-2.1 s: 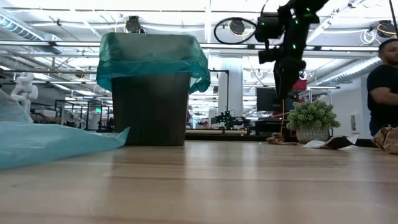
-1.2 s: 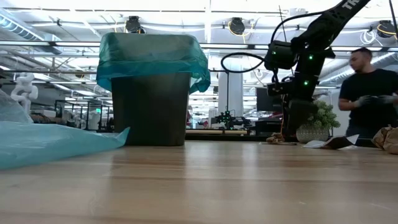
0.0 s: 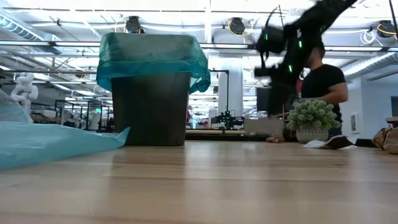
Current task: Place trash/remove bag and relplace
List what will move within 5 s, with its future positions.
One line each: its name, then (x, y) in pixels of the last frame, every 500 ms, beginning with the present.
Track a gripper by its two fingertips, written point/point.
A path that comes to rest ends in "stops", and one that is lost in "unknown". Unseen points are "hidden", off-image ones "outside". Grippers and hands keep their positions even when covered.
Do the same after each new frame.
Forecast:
flat cardboard piece: (264, 127) (213, 23) (166, 27) hidden hidden hidden hidden hidden hidden hidden hidden
small brown paper wad: (275, 138) (275, 138) (275, 138) (275, 138) (275, 138) (275, 138) (275, 138) (274, 135) (266, 120) hidden hidden
robot's right gripper: (267, 114)/(267, 114) outside (177, 14)/(177, 14) (173, 16)/(175, 26) (218, 41)/(222, 48) (260, 104)/(265, 106) (266, 125)/(272, 123) (274, 142)/(278, 139) (251, 104)/(251, 104) outside (172, 32)/(173, 33)

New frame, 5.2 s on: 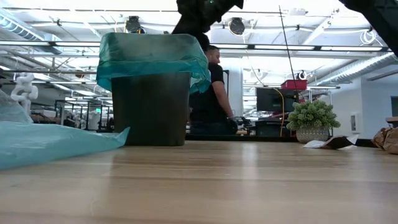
dark brown wrapper: (336, 142) (336, 142) (336, 142) (336, 142) (337, 143) (329, 137) (280, 89) (235, 7) hidden hidden hidden
robot's right gripper: (171, 34)/(173, 42) (183, 15)/(186, 30) (257, 17)/(257, 29) (320, 65)/(319, 74) (342, 119)/(341, 119) (350, 149)/(351, 148) (286, 96)/(286, 96) outside outside (171, 13)/(172, 17) outside/(181, 18)

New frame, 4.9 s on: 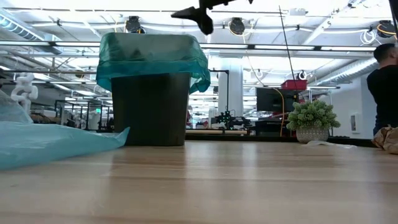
white plastic scrap: (326, 144) (326, 144) (326, 144) (327, 144) (305, 134) (243, 72) (187, 4) hidden hidden hidden hidden
black bin with green liner: (152, 86) (152, 86) (152, 86) (152, 86) (152, 86) (152, 86) (152, 86) (157, 86) (181, 85) (206, 84) (211, 84)
robot's right gripper: outside/(172, 11) (263, 46)/(266, 53) (314, 114)/(318, 111) (319, 142)/(327, 137) (314, 145)/(314, 145) (236, 28)/(236, 28) outside (150, 45)/(150, 45) (185, 73)/(185, 73) (214, 66)/(214, 66) (208, 65)/(208, 65)

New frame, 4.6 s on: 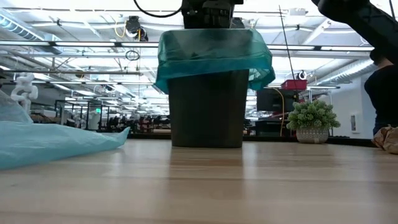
robot's right gripper: (212, 65)/(212, 65) (209, 65)/(209, 65) (214, 57)/(214, 57) (214, 57)/(214, 57) (206, 57)/(206, 57) (205, 62)/(205, 62) (202, 62)/(200, 64) (219, 37)/(216, 44) (240, 10)/(242, 17) (287, 33)/(288, 38) (364, 69)/(367, 72)

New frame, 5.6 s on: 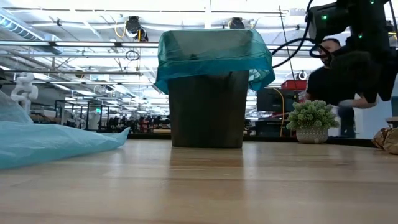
black bin with green liner: (211, 84) (211, 84) (211, 84) (211, 84) (208, 84) (202, 83) (198, 82) stops
crumpled brown paper: (385, 139) (385, 139) (385, 139) (382, 140) (352, 136) (318, 91) (298, 58) hidden hidden hidden hidden
robot's right gripper: (373, 102)/(387, 100) (345, 106)/(365, 104) (356, 126)/(377, 120) (362, 136)/(379, 130) (337, 141)/(337, 141) (300, 77)/(300, 77) (270, 25)/(270, 25) outside (204, 22)/(209, 36) outside/(298, 6) (355, 36)/(362, 44)

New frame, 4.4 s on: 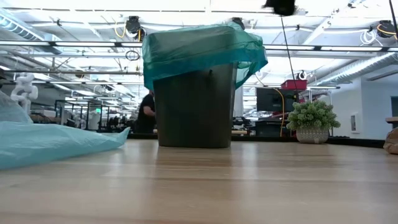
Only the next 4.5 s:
large crumpled brown paper: (393, 142) (393, 142) (393, 142) (393, 142) (372, 130) (341, 113) hidden hidden (208, 6) (205, 16)
robot's right gripper: outside/(267, 5) (339, 18)/(346, 28) (388, 108)/outside (394, 145)/outside (379, 155)/(382, 155) (317, 101)/(317, 101) (293, 61)/(293, 61) outside outside (190, 22)/(192, 26)

